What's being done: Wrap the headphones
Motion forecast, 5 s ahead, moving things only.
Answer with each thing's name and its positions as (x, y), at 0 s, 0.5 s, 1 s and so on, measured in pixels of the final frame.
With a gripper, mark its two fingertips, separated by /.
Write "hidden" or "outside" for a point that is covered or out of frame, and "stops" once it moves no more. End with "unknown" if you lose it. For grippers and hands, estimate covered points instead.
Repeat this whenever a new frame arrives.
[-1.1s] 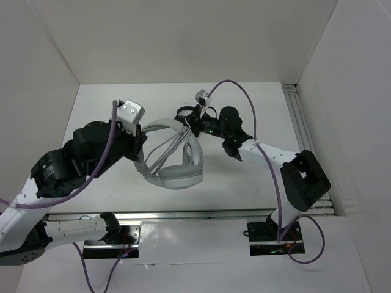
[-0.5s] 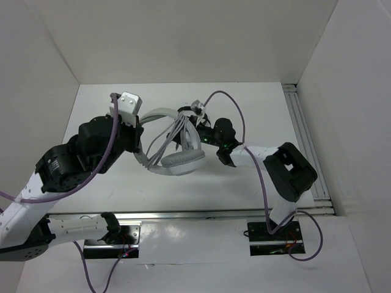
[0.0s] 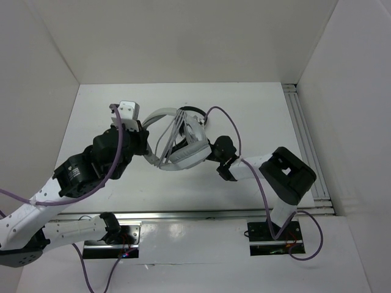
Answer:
white headphones with grey cable: (177, 140) (175, 146) (173, 145) (169, 146) (163, 149) (158, 154) (149, 157) (150, 153) (151, 151) (150, 142) (150, 124)
robot's left gripper: (146, 131)/(148, 131) (147, 139)/(148, 139) (145, 142)/(146, 141) (141, 146)/(143, 146) (138, 154)/(139, 154) (136, 165)/(137, 165) (128, 172)/(129, 171) (129, 171)/(130, 170) (131, 168)/(132, 168) (130, 165)/(131, 164) (133, 145)/(134, 144)
robot's right gripper: (164, 154)/(165, 152) (163, 173)/(165, 169) (165, 179)/(165, 179) (161, 192)/(161, 192) (153, 195)/(153, 195) (156, 198)/(157, 198) (149, 191)/(150, 191) (146, 199)/(147, 199) (142, 210)/(145, 208) (149, 224)/(147, 208) (165, 218)/(169, 196)

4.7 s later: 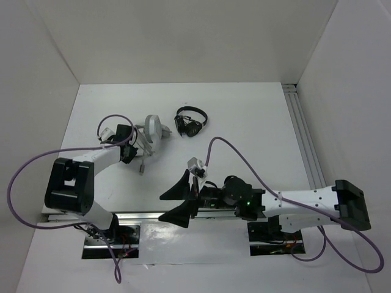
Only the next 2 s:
white headphones with grey cable: (150, 136) (151, 120) (149, 126) stops
robot's left gripper: (131, 157)/(131, 156) (134, 140)/(135, 139) (123, 153)/(133, 138) (106, 134)/(120, 118) (103, 142)/(122, 138)
robot's right gripper: (158, 217)/(159, 198) (171, 216)/(175, 194) (171, 218)/(179, 196) (198, 179)/(219, 169) (217, 169)/(239, 161)

